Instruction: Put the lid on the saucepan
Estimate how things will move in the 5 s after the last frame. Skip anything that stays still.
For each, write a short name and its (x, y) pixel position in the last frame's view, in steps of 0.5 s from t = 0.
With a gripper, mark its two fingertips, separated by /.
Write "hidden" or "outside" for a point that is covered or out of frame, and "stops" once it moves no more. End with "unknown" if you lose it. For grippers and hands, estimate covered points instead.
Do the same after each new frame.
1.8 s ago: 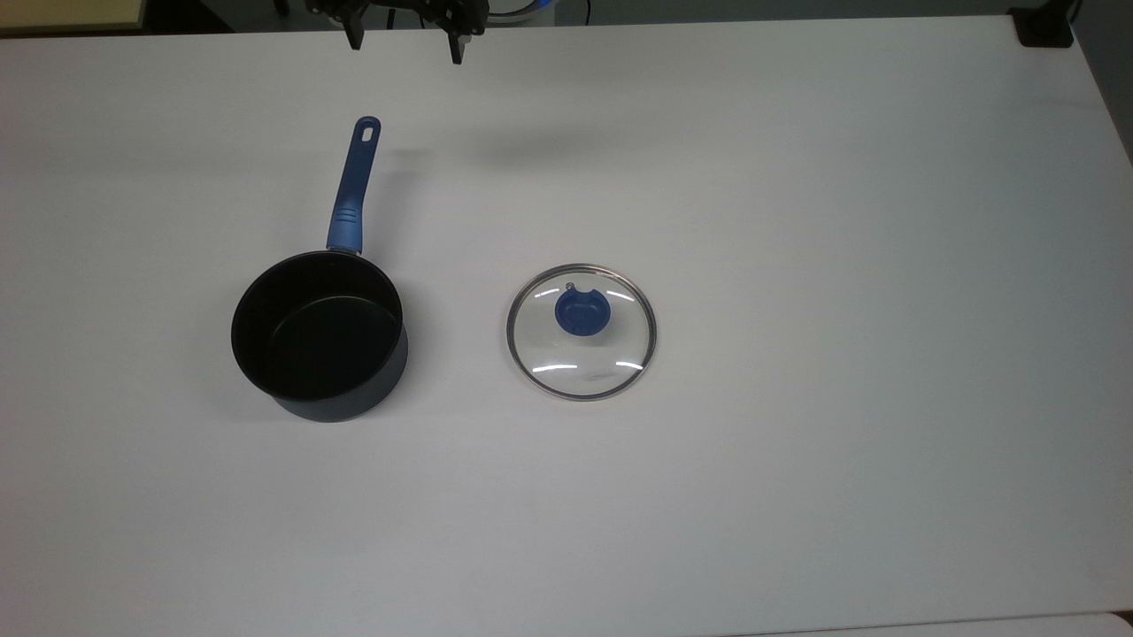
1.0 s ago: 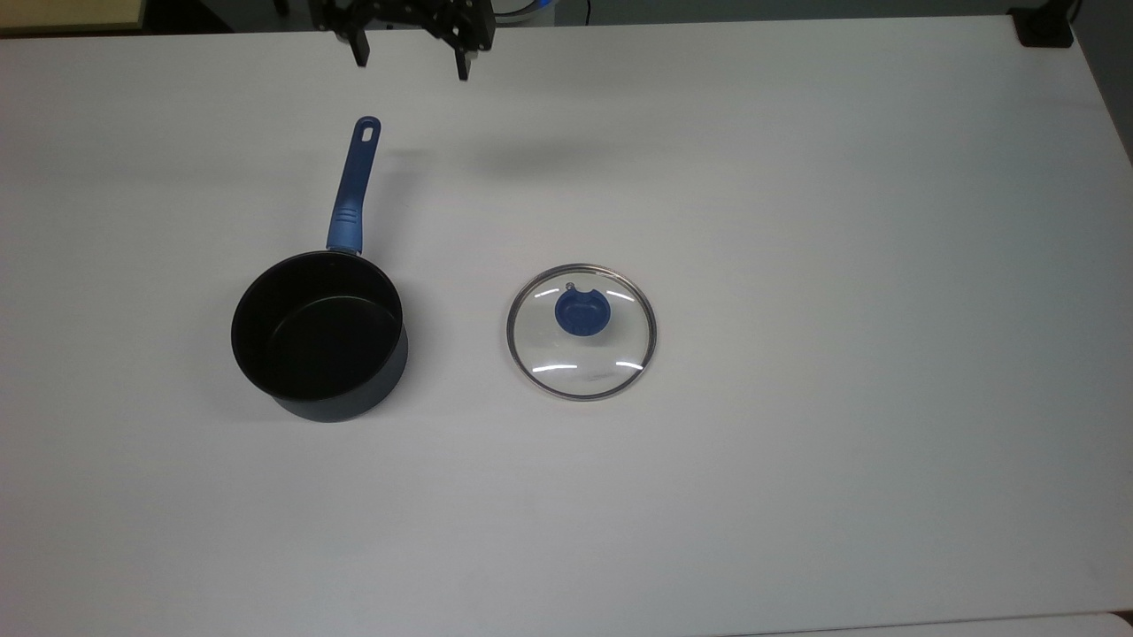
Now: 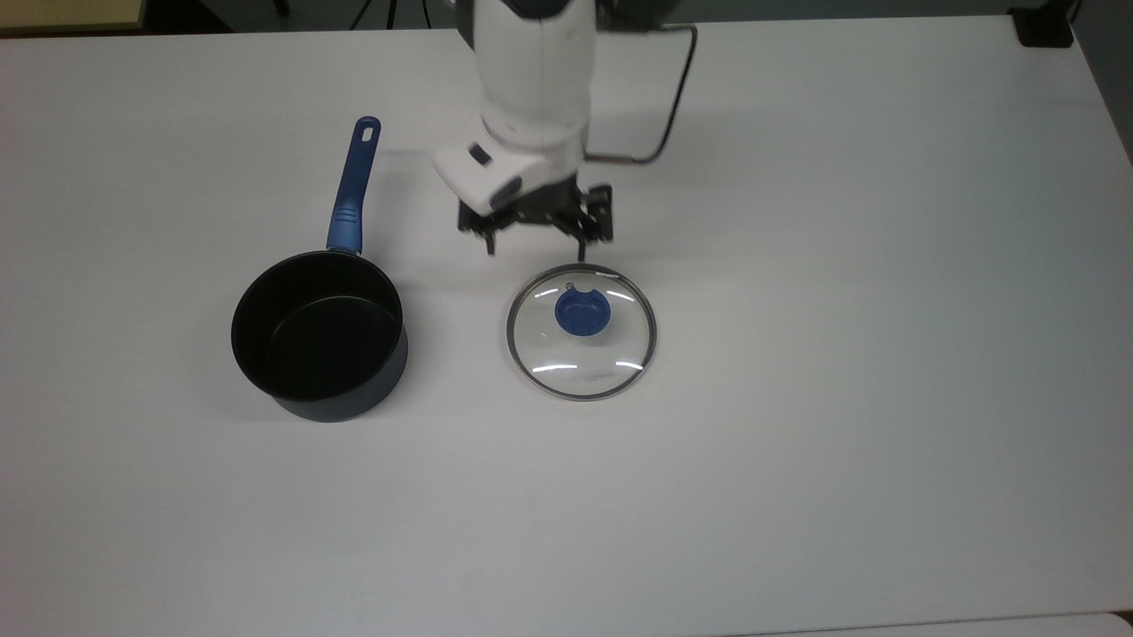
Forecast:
black two-finger gripper: (492, 253)/(581, 262) (525, 303)/(612, 312) (541, 328)/(626, 335) (548, 335)/(628, 342) (566, 336)/(611, 343) (565, 333)/(609, 340) (563, 333)/(607, 340) (560, 333)/(607, 340) (546, 324)/(613, 331) (536, 297)/(621, 307) (526, 278)/(613, 287)

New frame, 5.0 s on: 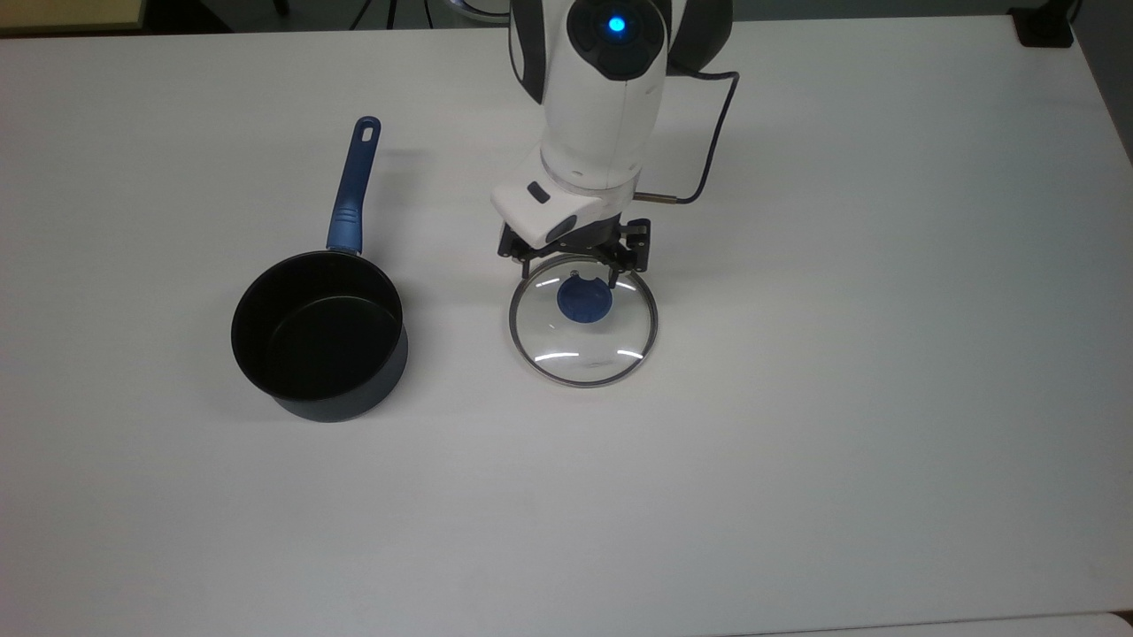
glass lid with blue knob: (584, 317) (584, 317) (584, 317) (580, 318) (578, 320) (578, 321) (578, 319) (541, 312) (477, 304) (394, 297) (329, 305)
black two-finger gripper: (526, 278)/(612, 287) (534, 284)/(617, 293) (540, 290)/(620, 299) (544, 299)/(614, 307) (546, 305)/(610, 312) (547, 308)/(610, 314) (546, 304)/(611, 311) (507, 292)/(574, 302) (439, 277)/(508, 292) (353, 262)/(421, 286) (287, 268)/(354, 293)

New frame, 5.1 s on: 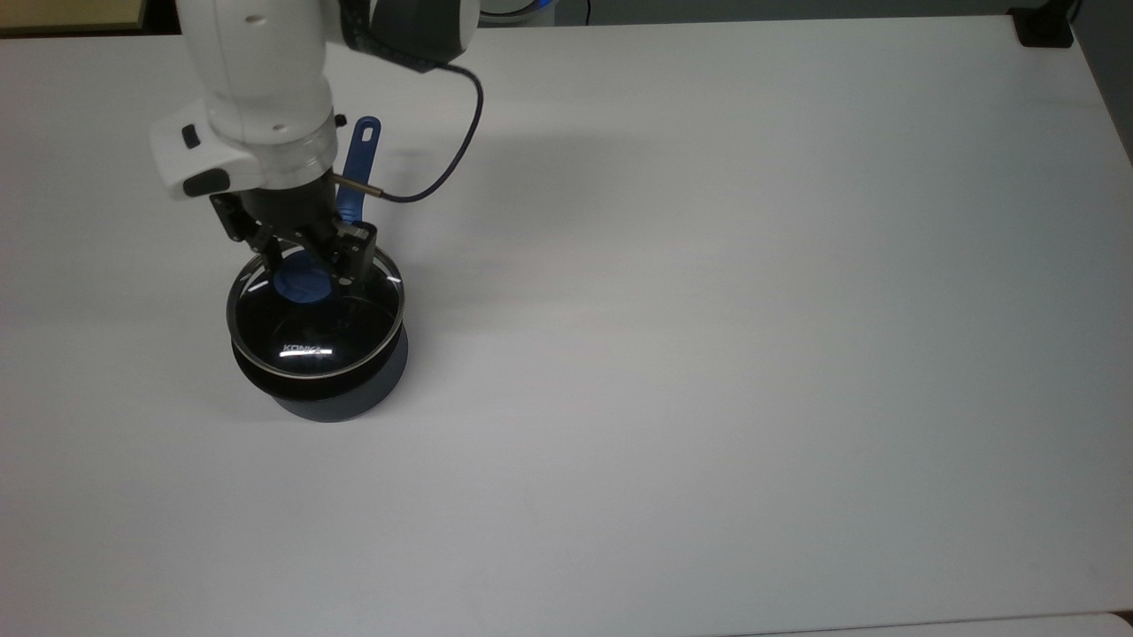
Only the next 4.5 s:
glass lid with blue knob: (315, 308) (310, 323) (312, 329) stops
black two-finger gripper: (273, 271)/(340, 296) (266, 290)/(333, 313) (268, 298)/(335, 320) (273, 303)/(340, 324) (274, 303)/(342, 324) (278, 296)/(359, 318) (286, 291)/(370, 311) (302, 277)/(387, 295) (300, 227)/(395, 241) (294, 166)/(398, 179)

